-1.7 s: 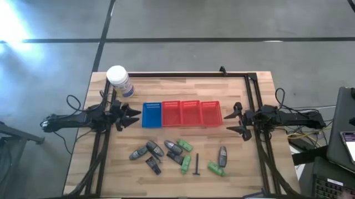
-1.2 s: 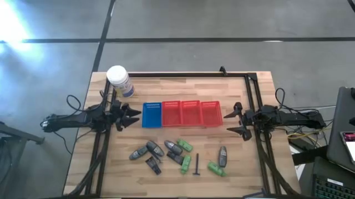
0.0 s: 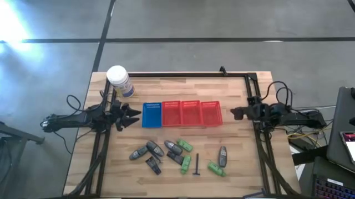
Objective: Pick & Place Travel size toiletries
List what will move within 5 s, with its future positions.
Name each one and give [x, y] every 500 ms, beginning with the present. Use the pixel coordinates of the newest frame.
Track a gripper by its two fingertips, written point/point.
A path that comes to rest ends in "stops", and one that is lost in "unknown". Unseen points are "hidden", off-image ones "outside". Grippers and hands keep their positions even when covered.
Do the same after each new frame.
gray toiletry bottle: [222, 156] [222, 156] [222, 156] [222, 156] [223, 156] [220, 153] [209, 147] [193, 140] [182, 131] [179, 126] [180, 127]
robot's left gripper: [141, 113]/[140, 119] [141, 113]/[140, 119] [141, 113]/[140, 119] [141, 113]/[140, 119] [141, 113]/[140, 119] [141, 113]/[140, 119] [132, 95]/[130, 92] [138, 103]/[137, 103] [153, 109]/[153, 121] [167, 115]/[164, 127] [176, 120]/[172, 131]
robot's right gripper: [240, 108]/[229, 110] [218, 133]/[224, 138] [220, 153]/[232, 152] [218, 162]/[231, 161] [218, 161]/[228, 160] [217, 161]/[223, 158] [204, 148]/[208, 145] [188, 141]/[190, 138] [181, 138]/[182, 134] [179, 132]/[180, 129] [179, 133]/[180, 129]

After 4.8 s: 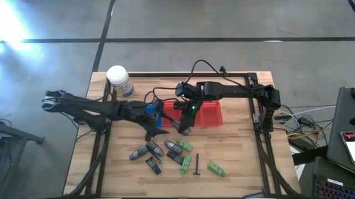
gray toiletry bottle: [180, 127] [180, 127] [180, 127] [177, 128] hidden hidden hidden [149, 115] stops
gray toiletry bottle: [139, 153] [139, 153] [139, 153] [139, 153] [139, 153] [139, 153] [139, 153] [139, 153] [139, 152] [139, 151] [151, 129]
robot's left gripper: [174, 119]/[169, 131] [180, 120]/[176, 130] [181, 122]/[178, 128] [177, 122]/[174, 128] [153, 105]/[153, 110] [146, 108]/[148, 112] [148, 112]/[154, 119] [137, 142]/[137, 152] [140, 148]/[144, 157] [139, 146]/[143, 151] [157, 113]/[154, 121]
robot's right gripper: [179, 133]/[180, 129] [179, 133]/[179, 129] [180, 133]/[179, 129] [179, 131]/[179, 125] [183, 120]/[186, 111] [187, 101]/[195, 94] [187, 100]/[196, 93] [187, 103]/[196, 95] [188, 103]/[197, 96] [194, 104]/[201, 94] [200, 97]/[206, 87]

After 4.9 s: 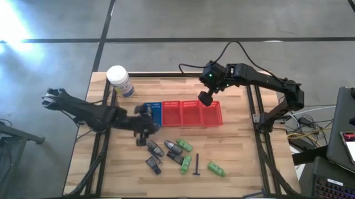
gray toiletry bottle: [151, 129] hidden hidden hidden [156, 116] stops
gray toiletry bottle: [155, 149] [155, 149] [155, 149] [155, 149] [155, 149] hidden hidden hidden hidden [152, 116] [151, 116]
robot's left gripper: [155, 121]/[155, 129] [156, 106]/[150, 111] [158, 114]/[150, 117] [151, 110]/[148, 119] [158, 143]/[151, 151] [157, 143]/[151, 151] [148, 118]/[154, 121] [148, 118]/[155, 116] [158, 115]/[165, 122] [168, 137]/[163, 146] [150, 128]/[148, 138]
robot's right gripper: [199, 97]/[205, 87] [201, 98]/[208, 88] [201, 98]/[208, 88] [201, 98]/[209, 88] [201, 98]/[208, 88] [201, 98]/[208, 88] [202, 100]/[209, 90] [200, 99]/[206, 89] [200, 101]/[206, 91] [202, 108]/[208, 99] [191, 130]/[197, 121]

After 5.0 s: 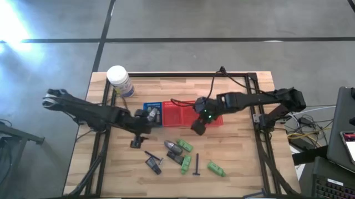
gray toiletry bottle: [173, 147] [173, 147] [173, 147] [173, 147] [175, 145] hidden hidden [156, 114] stops
robot's left gripper: [150, 128]/[148, 138] [151, 129]/[148, 139] [176, 138]/[172, 147] [178, 143]/[174, 152] [178, 144]/[176, 151] [174, 112]/[179, 115] [162, 103]/[168, 105] [152, 107]/[159, 108] [153, 110]/[162, 110] [154, 122]/[156, 132] [144, 150]/[139, 160]
robot's right gripper: [191, 130]/[197, 121] [189, 132]/[198, 125] [198, 119]/[208, 114] [200, 121]/[208, 114] [202, 122]/[210, 114] [203, 114]/[212, 107] [206, 106]/[216, 100] [206, 105]/[216, 99] [206, 106]/[216, 99] [207, 106]/[217, 99] [205, 120]/[213, 112]

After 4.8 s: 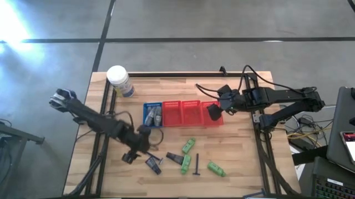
green toiletry bottle: [216, 169] [216, 169] [216, 169] hidden hidden hidden hidden [214, 112] hidden [214, 114] [214, 114]
robot's left gripper: [147, 146]/[142, 156] [143, 149]/[139, 159] [142, 145]/[138, 155] [140, 145]/[136, 154] [140, 144]/[136, 154] [141, 143]/[137, 153] stops
robot's right gripper: [207, 108]/[217, 101] [214, 152]/[221, 141] [221, 185]/[224, 172] [217, 178]/[223, 166] [213, 177]/[217, 164] [213, 169]/[216, 164] [217, 122]/[222, 122] [212, 115]/[219, 114] [202, 139]/[205, 130] [194, 150]/[189, 141] [193, 150]/[186, 141]

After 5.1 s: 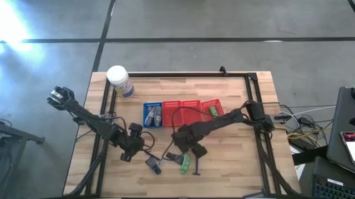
green toiletry bottle: [186, 164] [186, 164] [186, 164] [186, 164] [186, 164] [186, 164] [186, 164] [188, 165] [207, 136] [216, 112] [215, 112]
robot's left gripper: [142, 141]/[139, 151] [142, 141]/[139, 151] [142, 141]/[139, 151] [143, 140]/[139, 150] [143, 140]/[139, 150] [138, 137]/[134, 147] [138, 135]/[134, 145] [138, 135]/[134, 145] [140, 133]/[137, 143] [143, 132]/[141, 142] [143, 131]/[141, 141]
robot's right gripper: [193, 150]/[187, 142] [196, 144]/[195, 139] [207, 116]/[211, 115] [207, 115]/[215, 111] [200, 146]/[205, 139] [189, 157]/[197, 154] [181, 163]/[192, 161] [184, 165]/[192, 163] [206, 129]/[211, 127] [212, 113]/[217, 112] [204, 133]/[214, 128]

